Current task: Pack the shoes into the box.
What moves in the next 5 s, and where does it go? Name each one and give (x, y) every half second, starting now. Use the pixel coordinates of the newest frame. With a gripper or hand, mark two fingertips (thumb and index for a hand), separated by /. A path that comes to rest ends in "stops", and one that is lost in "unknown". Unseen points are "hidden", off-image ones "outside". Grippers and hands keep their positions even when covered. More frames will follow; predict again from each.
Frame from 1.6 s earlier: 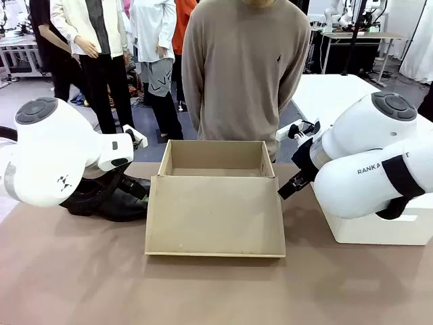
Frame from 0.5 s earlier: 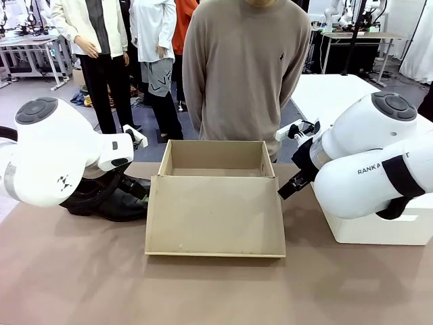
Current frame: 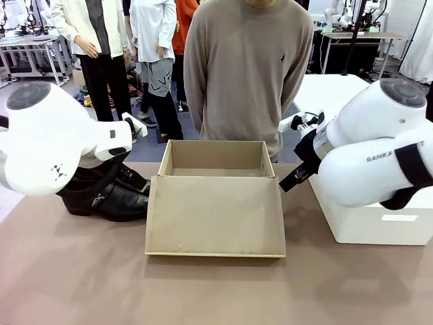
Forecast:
white tissue paper: (372, 175) (372, 175) (372, 175) (372, 175) (372, 175) (372, 175) (372, 175) (357, 144) (331, 107) (283, 94) (232, 119)
hand on the left: outside outside outside outside outside outside outside outside (235, 107)/(236, 120) (230, 56)/(236, 71) (188, 53)/(190, 61)
hand on the right: outside outside outside outside outside (306, 116)/(304, 124) (374, 162)/(388, 159) (362, 97)/(372, 100) (317, 27)/(319, 35) (252, 23)/(252, 29) (230, 82)/(229, 91)
robot's left gripper: (143, 188)/(120, 173) (136, 170)/(114, 153) (133, 164)/(115, 144) (125, 150)/(121, 128) (122, 138)/(120, 117) (122, 139)/(120, 118) (122, 139)/(120, 118) (115, 142)/(116, 120) (96, 135)/(104, 113) (88, 134)/(98, 114) (90, 134)/(99, 114)
robot's right gripper: (306, 171)/(283, 187) (315, 151)/(292, 167) (318, 143)/(299, 161) (325, 130)/(315, 150) (324, 121)/(323, 139) stops

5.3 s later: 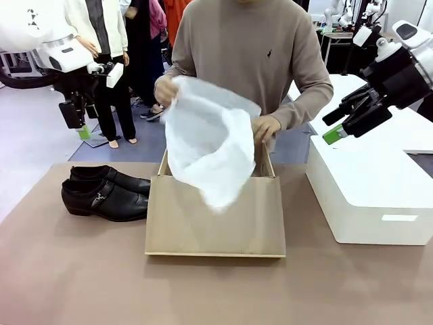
white tissue paper: (210, 138) (220, 162) (219, 189) (216, 199) (214, 201) (214, 202) (215, 202) (216, 200) stops
hand on the left: (176, 85)/(177, 93) (179, 103)/(179, 111) (199, 168)/(191, 185) (222, 197)/(215, 223) (224, 199)/(223, 218) (198, 202)/(188, 219) (203, 197)/(199, 214) (203, 199)/(195, 217) (202, 212)/(193, 234) (192, 171)/(188, 184) (193, 163)/(189, 172)
hand on the right: (252, 127)/(254, 138) (252, 129)/(252, 141) (254, 133)/(254, 145) (236, 136)/(238, 143) (235, 139)/(237, 145) (211, 136)/(214, 143) (198, 150)/(198, 159) (201, 167)/(203, 177) (205, 168)/(206, 174) (220, 153)/(225, 159) (228, 145)/(234, 154)
robot's left gripper: (86, 136)/(95, 117) (80, 138)/(90, 121) (84, 147)/(92, 133) (88, 151)/(96, 137) (88, 152)/(96, 137) (88, 157)/(95, 142) (87, 162)/(95, 148) (90, 168)/(97, 154) (92, 170)/(98, 156) (93, 172)/(99, 159) (94, 178)/(100, 166)

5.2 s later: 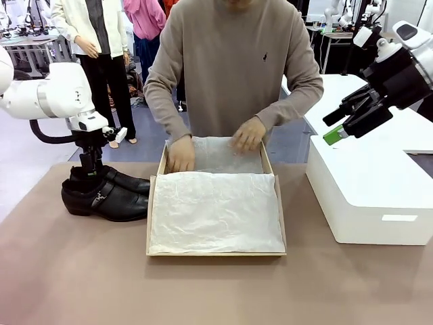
black leather shoe: (112, 183) (112, 183) (112, 183) (112, 182) (111, 172) (109, 157) (106, 142) (116, 138) (123, 140) (125, 140) (141, 138)
hand on the left: (194, 165)/(190, 173) (200, 150)/(195, 159) (198, 112)/(194, 127) (189, 74)/(191, 92) outside outside outside outside outside outside outside
hand on the right: (231, 143)/(236, 153) (231, 147)/(237, 156) (243, 133)/(250, 142) (270, 132)/(279, 139) outside outside outside outside outside outside outside
robot's left gripper: (94, 181)/(101, 169) (94, 182)/(100, 173) (96, 181)/(99, 177) (97, 179)/(97, 179) (95, 170)/(96, 170) (89, 146)/(90, 146) (86, 132)/(86, 131) (102, 133)/(102, 132) (108, 136)/(108, 135) (107, 136)/(108, 135) (124, 132)/(124, 131)

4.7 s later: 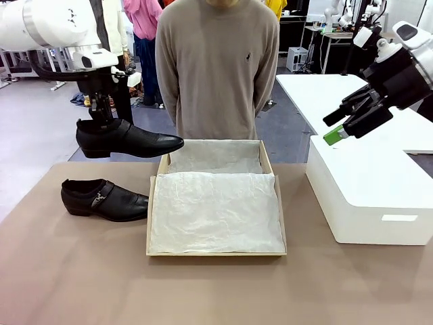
black leather shoe: (125, 140) (152, 136) (179, 133) (194, 134) (200, 137) (203, 140) (207, 146) (209, 152) (212, 158) (212, 161) (210, 169)
robot's left gripper: (110, 135)/(110, 135) (137, 133)/(137, 132) (163, 129)/(163, 129) (177, 130)/(177, 130) (181, 133)/(181, 133) (182, 135)/(182, 135) (190, 142)/(190, 141) (190, 147)/(190, 147) (194, 153)/(194, 152) (194, 157)/(194, 157) (194, 159)/(193, 156)

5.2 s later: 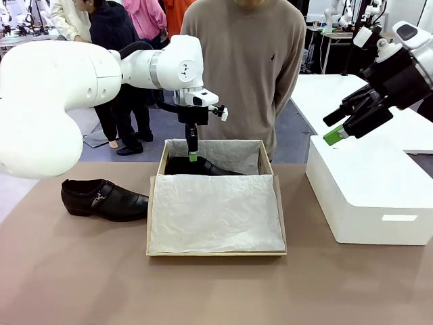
black leather shoe: (208, 173) (208, 173) (208, 173) (208, 173) (208, 173) (208, 173) (208, 173) (208, 173) (208, 173) (208, 161) (216, 157)
hand on the left: outside outside outside outside outside outside outside (206, 114)/(198, 123) (195, 157)/(191, 167) (198, 148)/(194, 156) (200, 139)/(195, 154)
hand on the right: outside outside outside outside outside outside outside outside (247, 123)/(254, 133) (233, 117)/(241, 125) (228, 149)/(223, 163)
robot's left gripper: (194, 159)/(193, 154) (191, 148)/(189, 138) (182, 128)/(181, 118) (178, 128)/(178, 118) (179, 128)/(179, 118) (174, 126)/(174, 115) (134, 131)/(141, 119) (107, 134)/(119, 121) (113, 135)/(123, 122) stops

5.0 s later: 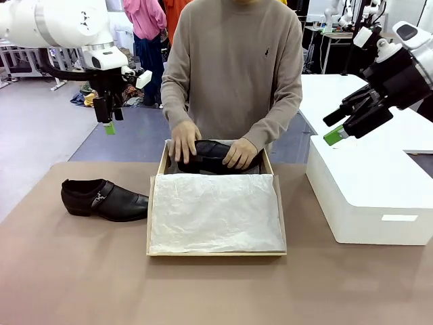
white tissue paper: (216, 198) (216, 198) (216, 196) (215, 189) (216, 202) stops
hand on the left: (200, 139)/(195, 154) (172, 129)/(156, 144) (177, 135)/(168, 141) (178, 124)/(174, 134) (187, 155)/(195, 168) (205, 166)/(200, 173) (201, 159)/(192, 166) (214, 109)/(208, 120) (236, 127)/(230, 133) (251, 137)/(244, 142) outside
hand on the right: (228, 149)/(223, 163) (222, 153)/(218, 168) (220, 146)/(222, 165) (238, 137)/(242, 144) (243, 147)/(249, 151) (223, 162)/(227, 172) (227, 154)/(231, 170) (242, 130)/(245, 148) (260, 133)/(264, 141) outside outside
robot's left gripper: (111, 133)/(121, 120) (88, 139)/(97, 123) (80, 159)/(89, 143) (81, 162)/(90, 146) (81, 163)/(90, 147) (83, 173)/(92, 157) (84, 179)/(93, 164) (84, 185)/(93, 171) (84, 189)/(93, 175) (85, 193)/(93, 179) (85, 196)/(94, 183)

